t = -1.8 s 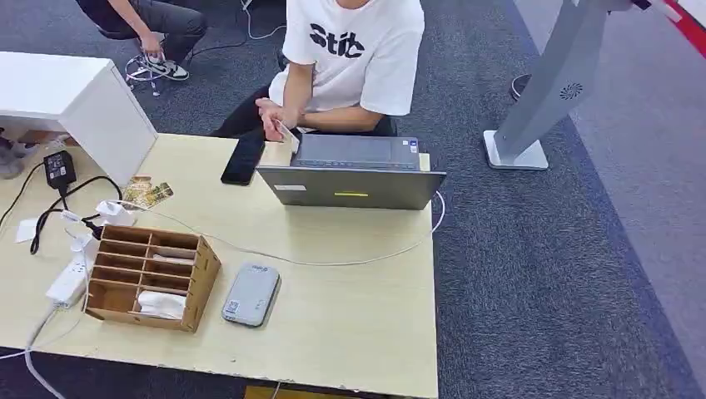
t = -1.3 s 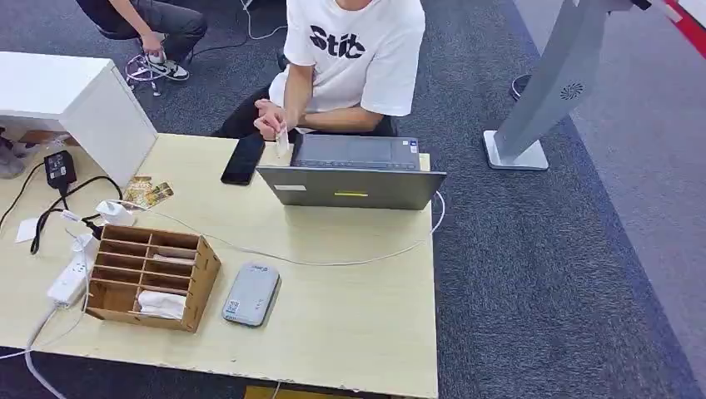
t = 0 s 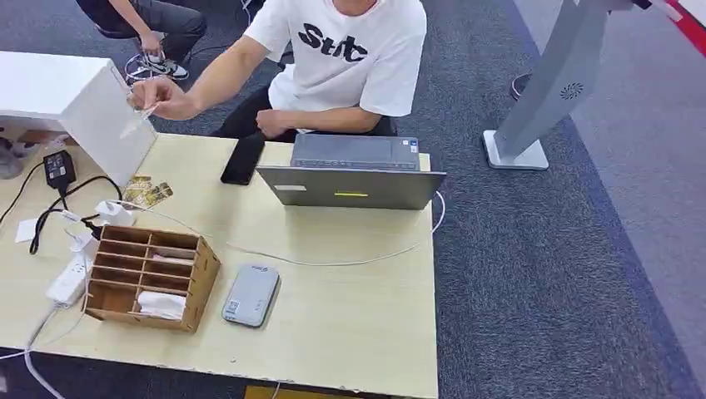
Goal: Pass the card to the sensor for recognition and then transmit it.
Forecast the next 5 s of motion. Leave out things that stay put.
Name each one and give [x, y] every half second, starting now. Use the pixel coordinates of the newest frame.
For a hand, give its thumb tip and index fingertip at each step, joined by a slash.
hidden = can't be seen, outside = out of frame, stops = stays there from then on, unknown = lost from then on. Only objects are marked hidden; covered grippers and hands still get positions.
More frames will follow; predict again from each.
gold patterned card: [136, 123] [77, 169] [130, 143] [157, 163] [184, 182] [204, 207] [225, 233] [245, 258] [237, 261] [225, 264] [212, 267]
wooden slotted organizer: [150, 278] [150, 278] [150, 278] [150, 278] [150, 278] [150, 278] [150, 278] [150, 278] [142, 275] [128, 272] [115, 268]
robot hand: outside [84, 176]/[22, 154] [121, 151]/[124, 138] [146, 168]/[147, 155] [171, 185]/[170, 173] [192, 208]/[192, 195] [212, 231]/[215, 218] [233, 255]/[237, 240] [226, 258]/[229, 243] [214, 261]/[217, 246] [203, 265]/[205, 250]
human hand on the left: [151, 110]/[143, 107] [97, 151]/[89, 148] [158, 136]/[151, 131] [182, 125]/[177, 121] [206, 115]/[203, 110] [214, 118]/[210, 114] [221, 121]/[216, 118] [228, 125]/[223, 121] [204, 151]/[193, 148] [188, 193]/[168, 190] [172, 236]/[142, 233]

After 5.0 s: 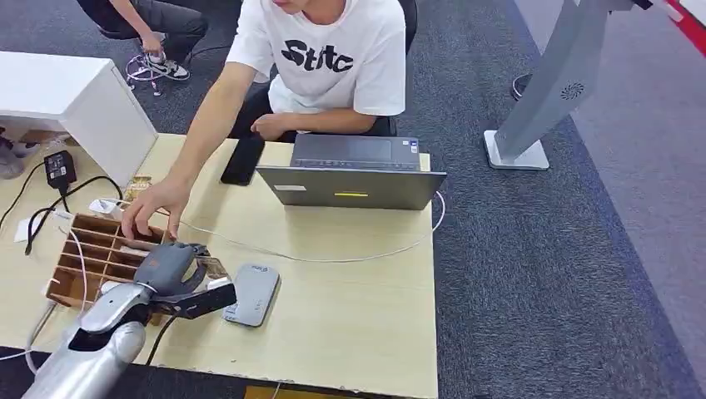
gold patterned card: [212, 267] [238, 259] [237, 231] [244, 239] [242, 243] [238, 244] [234, 245] [225, 224] [229, 214] [234, 207] [241, 208]
robot hand: [203, 265]/[205, 250] [228, 258]/[233, 245] [226, 229]/[230, 215] [234, 237]/[237, 224] [233, 241]/[237, 228] [229, 242]/[234, 229] [226, 243]/[231, 230] [219, 220]/[227, 208] [222, 206]/[229, 195] [225, 203]/[231, 193] [230, 206]/[236, 197]
human hand on the left: [172, 236]/[142, 233] [165, 234]/[136, 231] [165, 232]/[136, 232] [166, 233]/[136, 233] [166, 228]/[134, 228] [165, 221]/[131, 223] [164, 214]/[128, 217] [207, 206]/[182, 211] [246, 216]/[233, 230] [244, 216]/[236, 223] [253, 212]/[243, 219]

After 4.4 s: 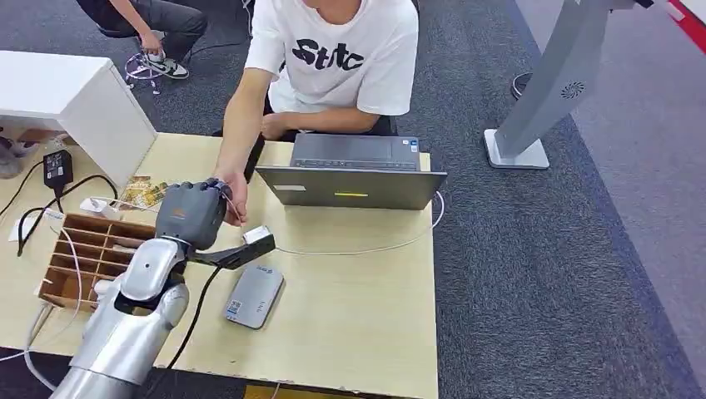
gold patterned card: [233, 207] [240, 208] [243, 200] stops
wooden slotted organizer: [107, 266] [107, 266] [107, 266] [107, 266] [130, 263] [151, 262] stops
gray card reader: [254, 296] [254, 296] [254, 296] [254, 296] [254, 296] [254, 296] [259, 314] [265, 310] stops
white charging cable: [287, 251] [287, 251] [287, 251] [287, 251] [287, 251] [287, 251] [287, 251] [287, 251] [283, 245] [279, 239] [274, 232]
robot hand: [224, 203]/[229, 192] [229, 205]/[235, 197] [243, 217]/[231, 173] [245, 222]/[215, 156] [196, 265]/[159, 195] [131, 311]/[96, 234] [103, 311]/[84, 236] [77, 293]/[66, 222] [98, 309]/[95, 238] [119, 325]/[123, 254] [130, 313]/[131, 252]
human hand on the left: [243, 217]/[235, 224] [251, 213]/[242, 220] [250, 200]/[242, 207] [205, 192]/[182, 199] [182, 207]/[159, 213] [238, 224]/[231, 233] [265, 298]/[250, 308] [233, 194]/[223, 202] [173, 201]/[154, 204] [112, 207]/[85, 206] [104, 200]/[65, 195]

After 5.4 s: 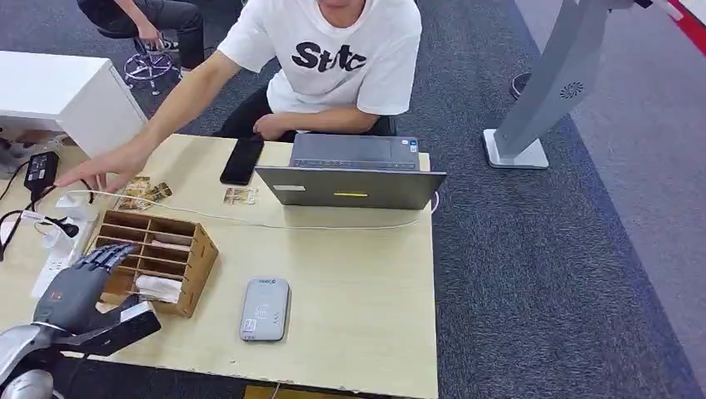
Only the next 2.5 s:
thin pale card: hidden hidden [152, 287] [156, 258] [131, 220] [85, 175]
robot hand: [136, 298]/[134, 247] [137, 296]/[140, 267] [139, 289]/[146, 277] [145, 259]/[152, 246] [121, 222]/[127, 208] [77, 181]/[81, 165]
human hand on the left: [108, 192]/[57, 184] [183, 164]/[162, 166] [239, 141]/[240, 151] [217, 139]/[216, 149] [162, 142]/[165, 159] [86, 148]/[97, 175]

